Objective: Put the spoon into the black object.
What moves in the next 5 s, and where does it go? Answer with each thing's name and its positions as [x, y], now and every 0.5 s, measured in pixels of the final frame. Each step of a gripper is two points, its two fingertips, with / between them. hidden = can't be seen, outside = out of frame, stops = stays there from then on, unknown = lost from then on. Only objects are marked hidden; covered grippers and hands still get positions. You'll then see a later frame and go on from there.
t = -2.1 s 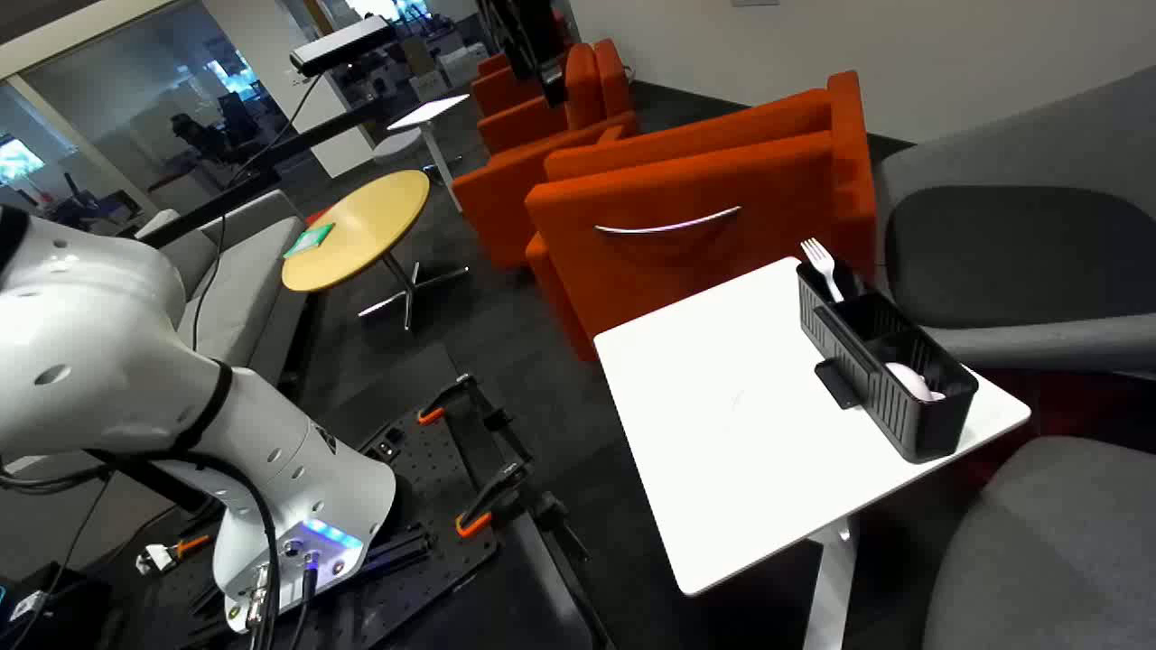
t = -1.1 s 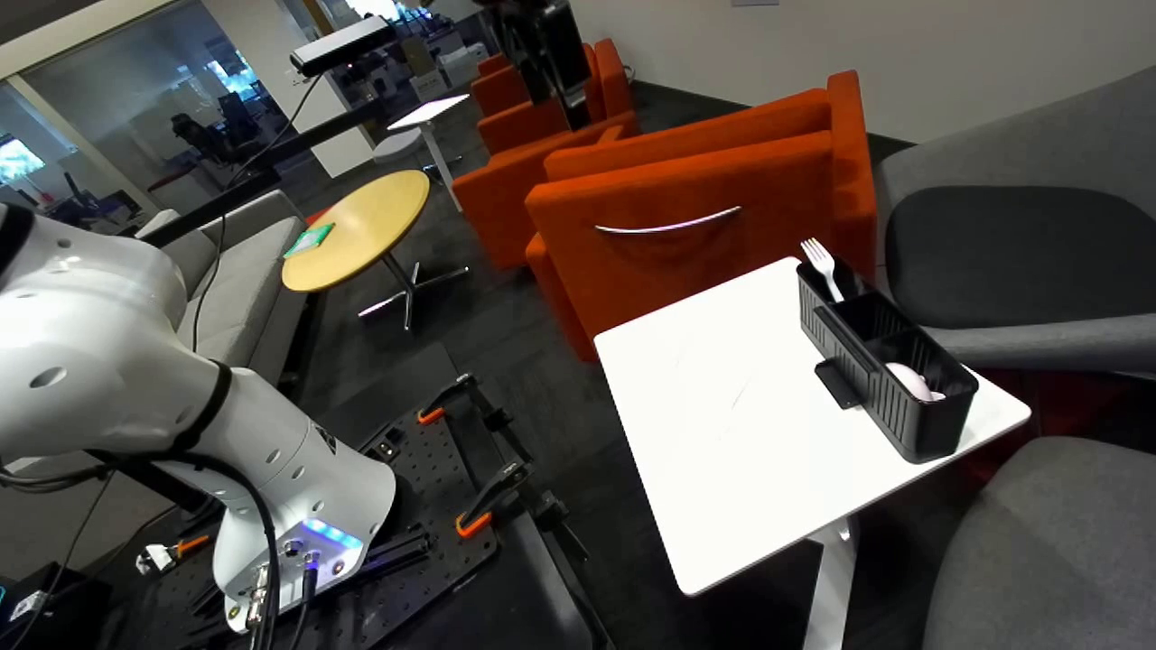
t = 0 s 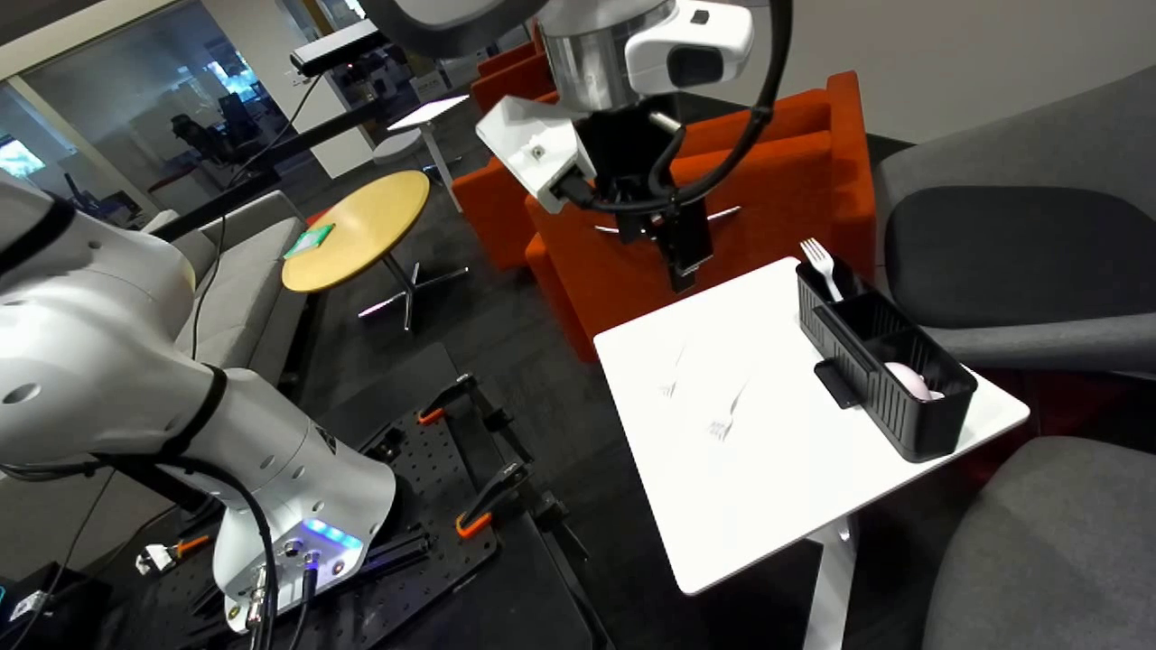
gripper: [686, 285]/[636, 243] [733, 376]/[672, 343] [745, 424]/[686, 390] [751, 416]/[689, 389] [761, 414]/[698, 395] [765, 418]/[701, 401] [762, 421]/[698, 406] [772, 413]/[708, 403] [778, 416]/[721, 408] [771, 411]/[749, 408] [758, 400]/[750, 400]

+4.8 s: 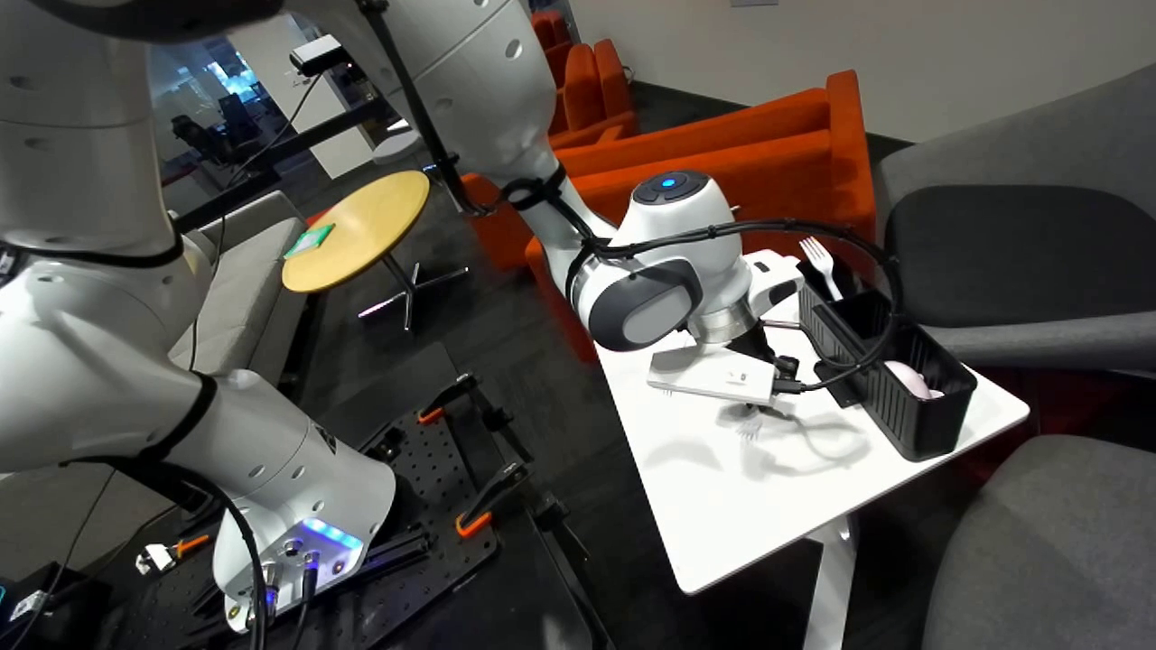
white plastic fork: [753, 404] [743, 381] [709, 340] [705, 325] [745, 302] [807, 274] [842, 253] [878, 230] [911, 247] [901, 284] [876, 324]
gripper: [764, 405]/[757, 404] [754, 384]/[746, 384] [720, 349]/[711, 350] [707, 341]/[698, 342] [758, 316]/[748, 321] [824, 276]/[815, 283] [845, 262]/[838, 269] [880, 227]/[877, 233] [921, 253]/[920, 259] [915, 254]/[914, 260] [902, 260]/[902, 269]

